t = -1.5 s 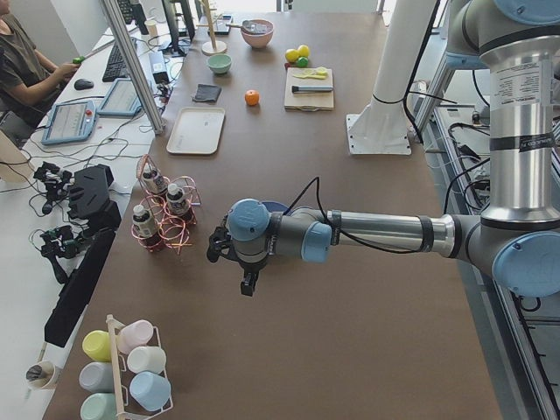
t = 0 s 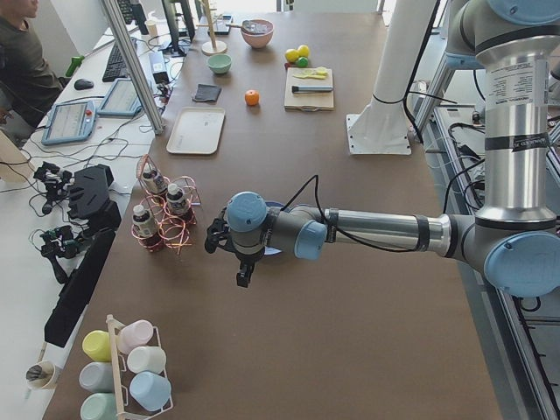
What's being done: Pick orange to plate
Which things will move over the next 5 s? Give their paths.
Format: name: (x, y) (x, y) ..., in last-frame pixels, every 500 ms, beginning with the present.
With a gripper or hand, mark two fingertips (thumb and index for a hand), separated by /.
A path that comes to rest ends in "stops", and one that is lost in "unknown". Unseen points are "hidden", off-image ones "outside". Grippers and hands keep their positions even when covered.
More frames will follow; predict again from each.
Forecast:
blue plate: (268, 228) (268, 228) (268, 228) (268, 228) (268, 228) (268, 228) (268, 228) (268, 228) (268, 228) (266, 210) (263, 182)
left gripper: (240, 285)/(246, 287) (241, 296)/(247, 297) (242, 306)/(248, 308) (244, 313)/(250, 315) (248, 309)/(255, 311) (248, 300)/(255, 301) (249, 290)/(255, 292) (251, 279)/(257, 281) (254, 268)/(260, 269) (252, 240)/(257, 241) (247, 203)/(251, 204)
right gripper: outside outside outside (283, 11)/(287, 11) (283, 12)/(287, 12) (283, 13)/(286, 13) (282, 14)/(286, 14) (282, 14)/(285, 14) (282, 15)/(286, 15) (276, 19)/(279, 19) (266, 25)/(267, 24)
hand on the left: outside outside outside (19, 106)/(22, 111) (20, 107)/(24, 111) (29, 103)/(33, 107) (38, 98)/(41, 103) (39, 100)/(43, 105) (34, 108)/(38, 112) stops

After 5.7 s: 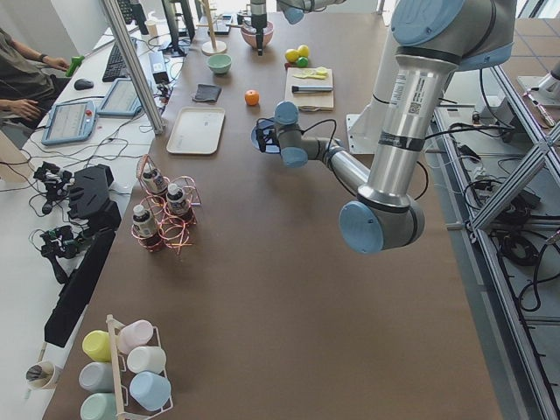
blue plate: (277, 136) (288, 129) (292, 127) stops
orange: (252, 98) (252, 98) (252, 98) (252, 98) (252, 98) (262, 103) (283, 116) (299, 126) stops
left gripper: (274, 149)/(277, 150) (289, 142)/(293, 144) (295, 140)/(299, 142) (295, 140)/(299, 142) (295, 141)/(300, 143) (287, 148)/(292, 149) (271, 162)/(276, 163) (256, 176)/(262, 177) (245, 187)/(250, 188) (234, 211)/(241, 212) (226, 259)/(234, 261)
right gripper: (260, 55)/(261, 52) (261, 78)/(261, 75) (259, 90)/(260, 86) (256, 94)/(257, 89) (253, 99)/(254, 93) (262, 106)/(262, 100) (283, 119)/(284, 112) (295, 123)/(296, 116) (280, 99)/(281, 94) (271, 71)/(272, 67) (275, 33)/(277, 31)
hand on the left: (37, 102)/(41, 110) (48, 84)/(55, 90) (51, 79)/(57, 84) (49, 81)/(54, 87) (46, 83)/(51, 89) (48, 88)/(52, 93) (50, 93)/(55, 97) stops
hand on the right: (63, 69)/(69, 66) (60, 74)/(66, 76) (58, 76)/(63, 80) (55, 78)/(60, 82) (52, 79)/(57, 83) (53, 81)/(58, 85) (58, 81)/(62, 85) stops

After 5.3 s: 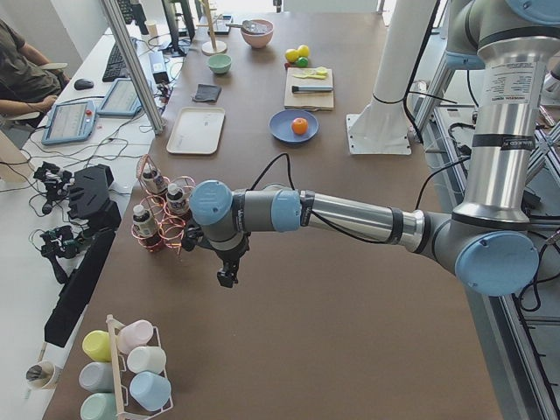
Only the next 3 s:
left gripper: (222, 285)/(230, 287) (230, 310)/(237, 312) (247, 333)/(255, 336) (248, 337)/(256, 339) stops

